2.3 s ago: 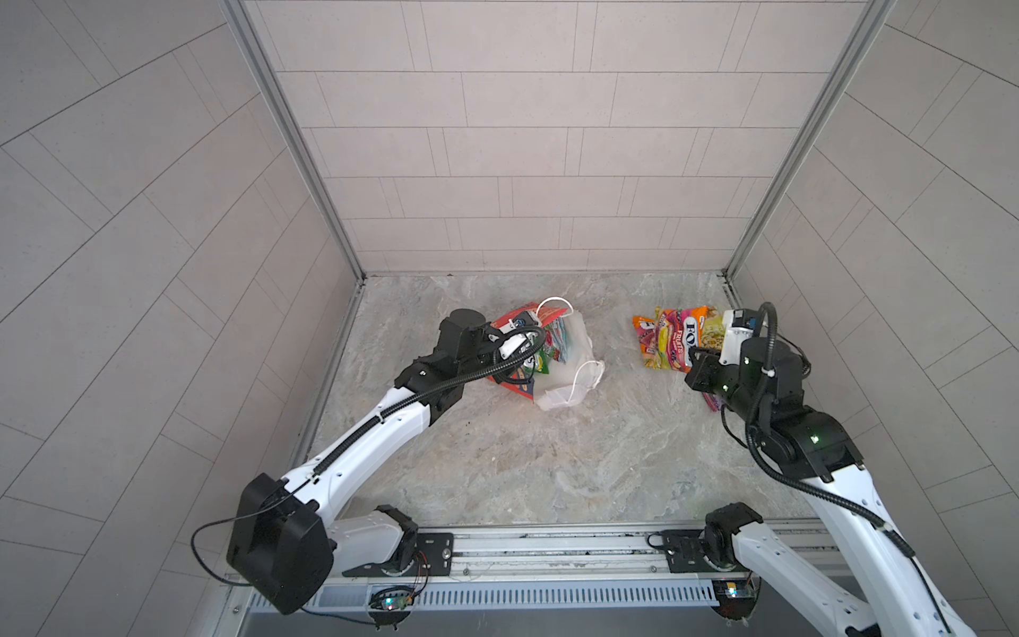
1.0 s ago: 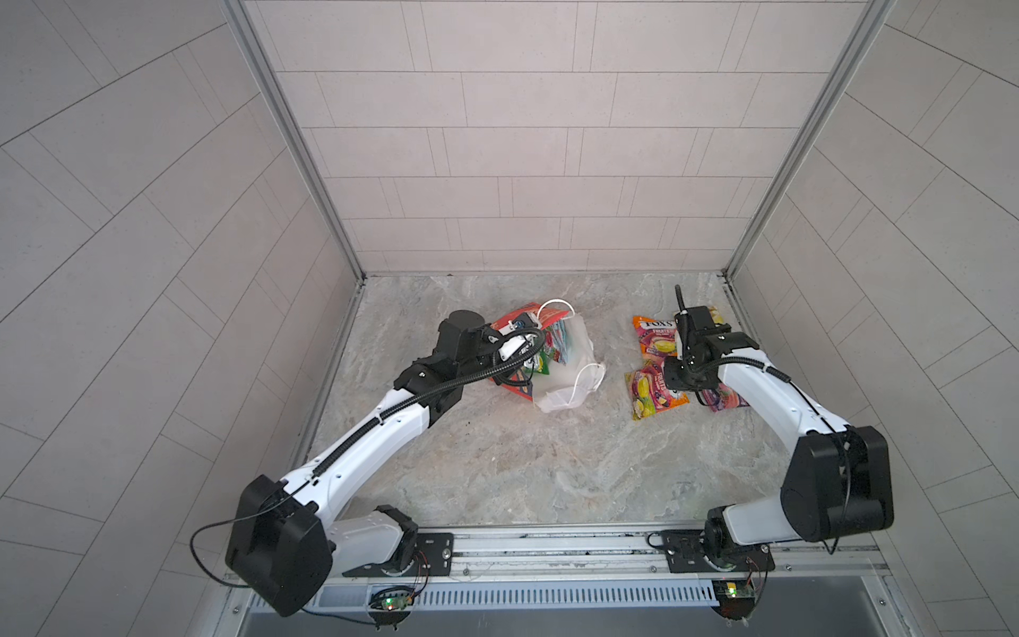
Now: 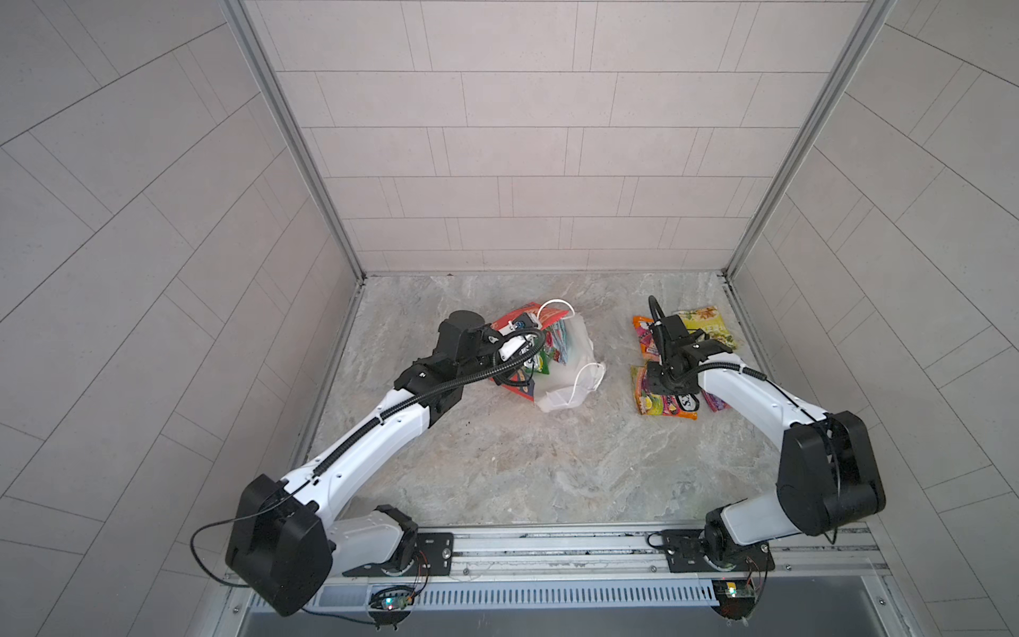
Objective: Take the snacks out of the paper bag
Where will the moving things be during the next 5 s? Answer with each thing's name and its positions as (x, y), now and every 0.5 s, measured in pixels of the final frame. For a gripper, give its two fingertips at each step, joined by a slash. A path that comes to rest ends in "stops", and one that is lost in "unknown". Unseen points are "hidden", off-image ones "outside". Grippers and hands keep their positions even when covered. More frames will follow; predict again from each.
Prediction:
right gripper: (650, 387)/(651, 377) (631, 397)/(632, 384) (635, 390)/(639, 379) (655, 394)/(658, 382) (675, 414)/(680, 403) (683, 413)/(688, 402) (690, 402)/(697, 387) (627, 377)/(620, 352) (554, 392)/(560, 376) (538, 373)/(549, 360) (533, 366)/(546, 355)

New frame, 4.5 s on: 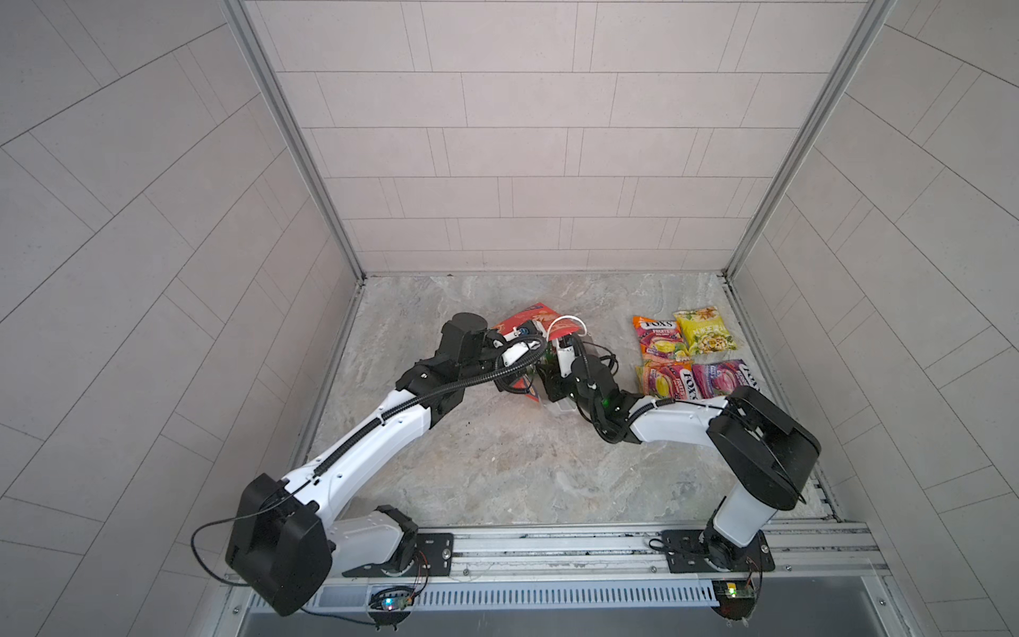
green and yellow candy packet: hidden hidden hidden hidden hidden (551, 354) (555, 354) (569, 351) (609, 323) (638, 302) (625, 311)
right gripper: (538, 373)/(549, 360) (533, 366)/(546, 355) (529, 358)/(535, 352) (536, 360)/(541, 354) (543, 361)/(547, 356) (556, 360)/(559, 355) (568, 363)/(570, 359) (587, 361)/(589, 356) (632, 335)/(635, 331) (659, 312)/(662, 308) (641, 316)/(643, 311)

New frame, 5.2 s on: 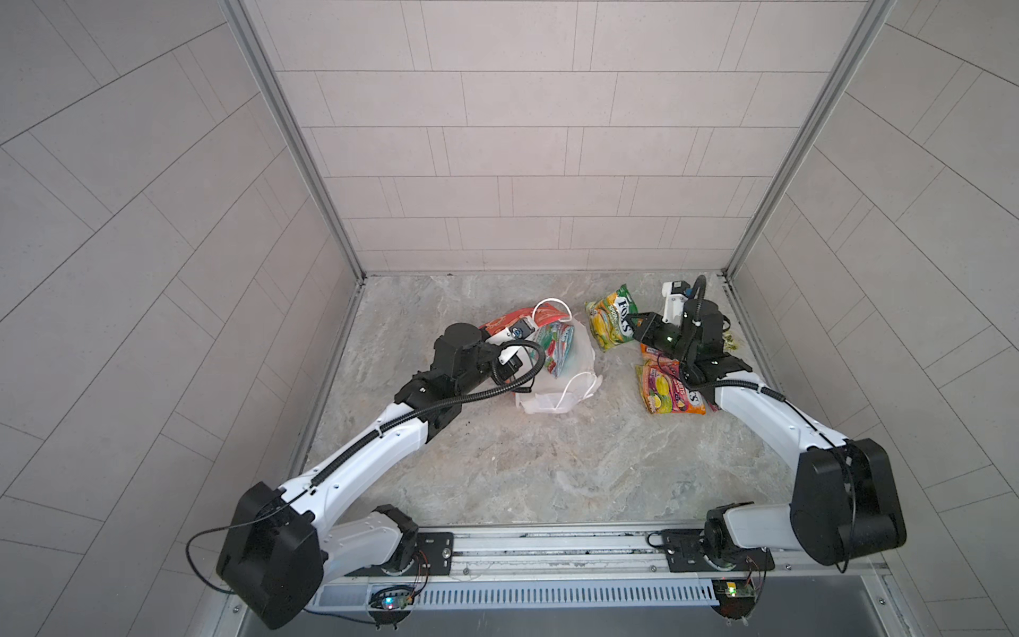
right gripper: (627, 322)/(629, 317) (620, 324)/(622, 320) (616, 327)/(618, 322) (622, 331)/(624, 326) (623, 334)/(624, 326) (626, 332)/(626, 320) (630, 322)/(630, 308) (606, 326)/(613, 311) (551, 359)/(566, 345) (539, 372)/(552, 357) (539, 365)/(551, 353)

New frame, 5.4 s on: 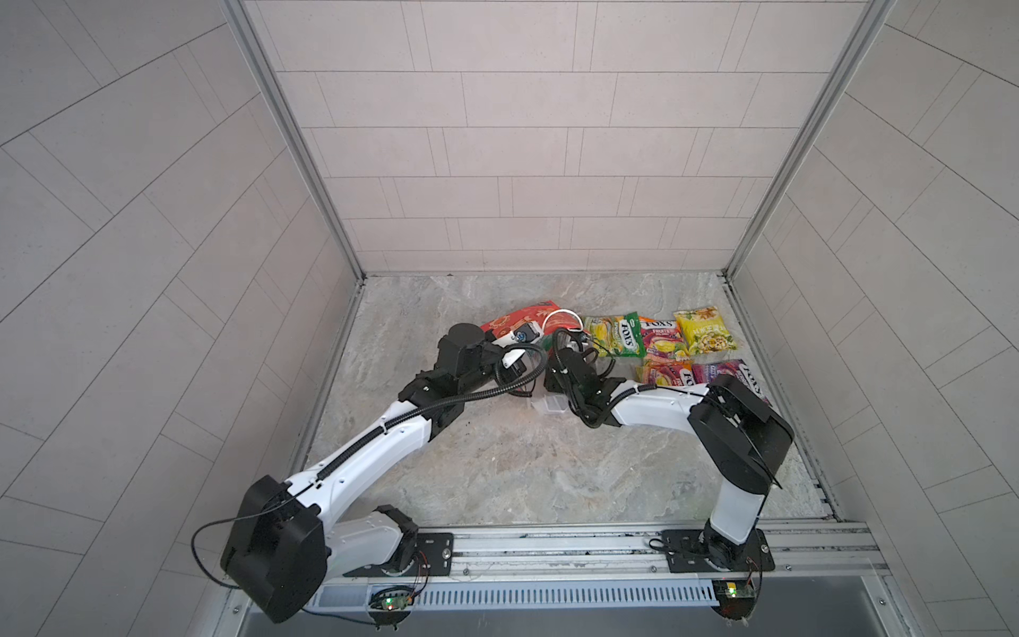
red paper bag: (535, 354) (533, 350) (532, 347) (533, 346) (533, 344) (532, 336) (530, 328) (528, 317) (522, 317) stops
teal candy packet: hidden hidden hidden hidden (553, 331) (564, 323) (576, 315) (618, 297) (615, 327) (612, 353) (610, 366)
left gripper: (538, 330)/(541, 334) (538, 330)/(541, 334) (535, 326)/(538, 331) (535, 326)/(538, 330) (533, 322)/(537, 326) (533, 303)/(537, 308) (533, 285)/(538, 290) (516, 272)/(520, 277) (495, 278)/(499, 283) (478, 285)/(484, 289) (474, 295)/(492, 295)
right gripper: (538, 360)/(549, 349) (533, 354)/(543, 344) (535, 347)/(540, 342) (542, 343)/(546, 338) (549, 338)/(553, 333) (565, 331)/(568, 326) (581, 325)/(583, 320) (623, 306)/(624, 301) (619, 333)/(621, 328) (615, 358)/(616, 353) (607, 371)/(608, 366)

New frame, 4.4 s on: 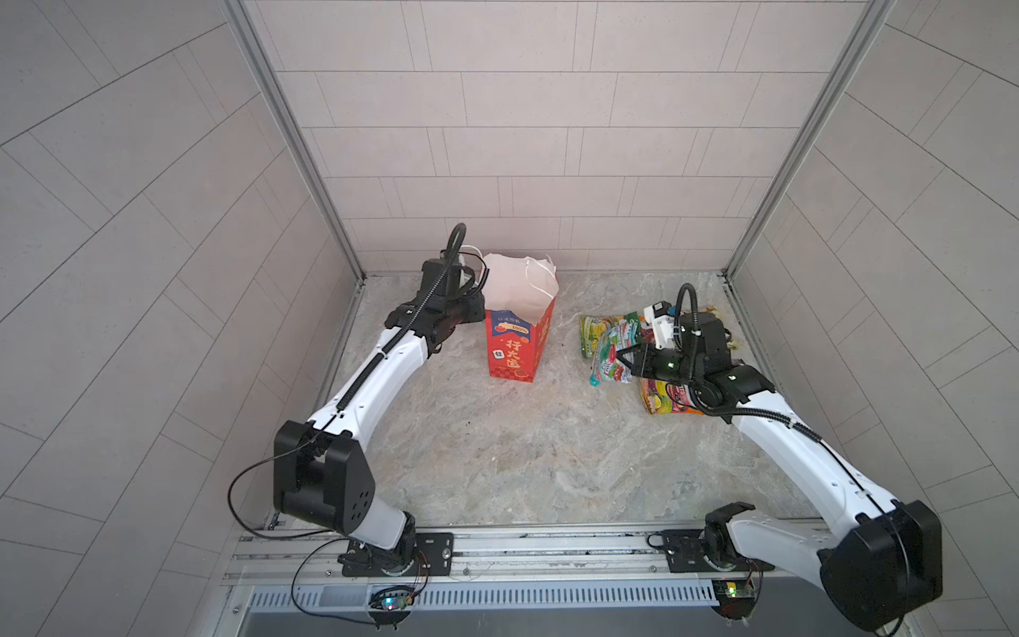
teal candy packet: (613, 350) (610, 364) (605, 373) (598, 382) (607, 387) stops
left gripper: (479, 283)/(482, 288) (475, 293)/(490, 294) (479, 334)/(503, 339) (485, 383)/(518, 395) (487, 393)/(522, 408) (489, 395)/(522, 411) (484, 392)/(519, 403) (429, 356)/(478, 353) (398, 375)/(446, 368) (377, 375)/(426, 366) (387, 371)/(438, 363)
right gripper: (616, 355)/(618, 350) (608, 368)/(610, 364) (609, 375)/(610, 370) (611, 380)/(613, 375) (621, 382)/(623, 376) (624, 384)/(626, 374) (634, 366)/(635, 349) (656, 347)/(679, 338) (663, 370)/(709, 369) (663, 378)/(724, 382) (667, 372)/(725, 377)

